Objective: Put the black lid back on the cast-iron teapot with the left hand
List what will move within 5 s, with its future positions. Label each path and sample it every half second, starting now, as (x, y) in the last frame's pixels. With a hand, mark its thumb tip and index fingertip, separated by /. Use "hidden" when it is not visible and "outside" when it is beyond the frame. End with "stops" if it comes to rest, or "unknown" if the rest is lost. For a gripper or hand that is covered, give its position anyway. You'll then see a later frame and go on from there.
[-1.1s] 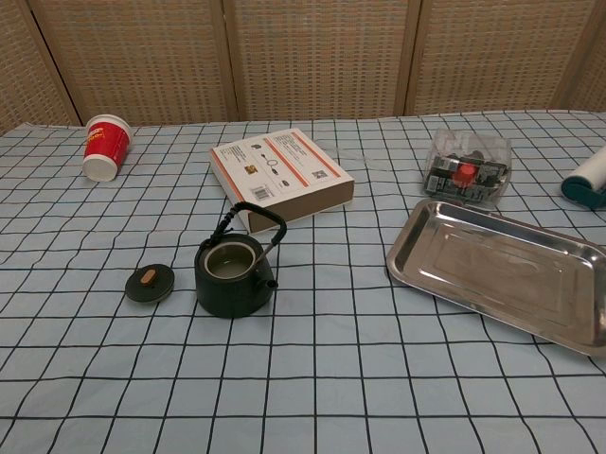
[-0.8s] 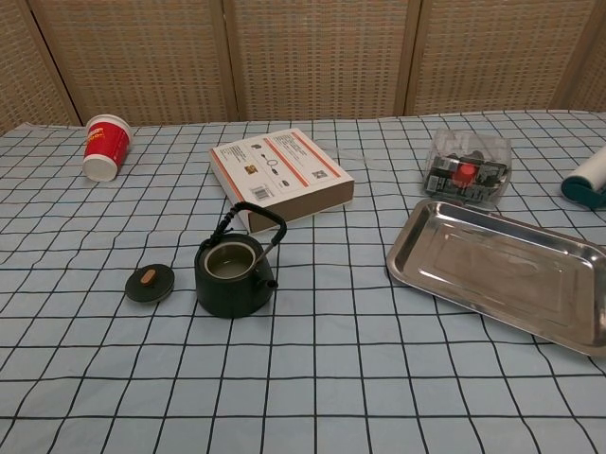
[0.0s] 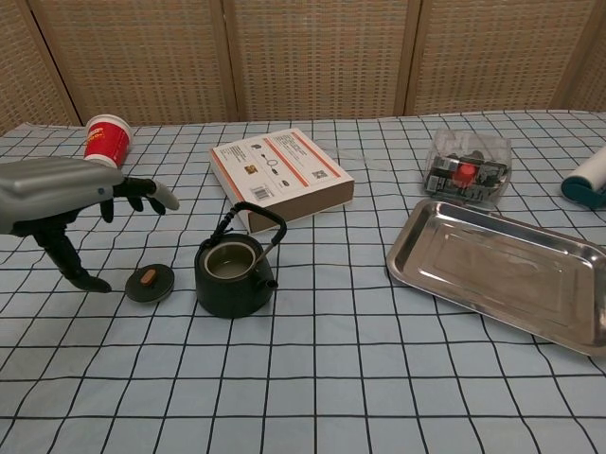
black teapot lid with wooden knob: (150, 283) (150, 283) (150, 283) (145, 269) (160, 242) (197, 229) (219, 246) (229, 255) stops
left robot hand: (108, 288)/(176, 207) (145, 313)/(199, 253) (149, 308)/(188, 259) (143, 297)/(168, 256) (158, 270)/(184, 225) (194, 257)/(221, 211) (215, 271)/(247, 222) (214, 257)/(267, 182) (167, 186)/(229, 112) (167, 204)/(238, 202) (191, 239)/(256, 240)

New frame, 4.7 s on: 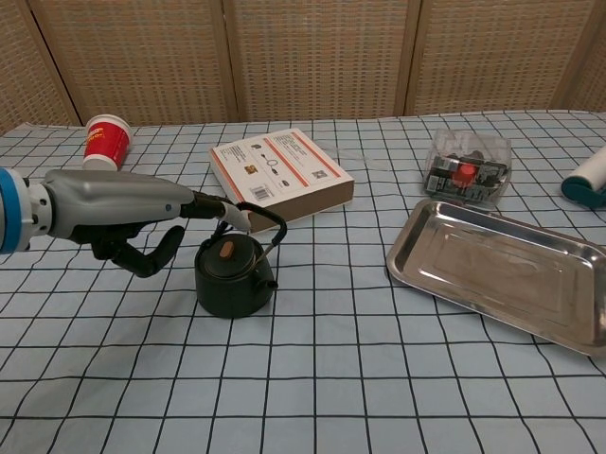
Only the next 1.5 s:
left robot hand: (179, 228)/(249, 229) (199, 247)/(261, 248) (198, 225)/(262, 223) (198, 208)/(263, 203)

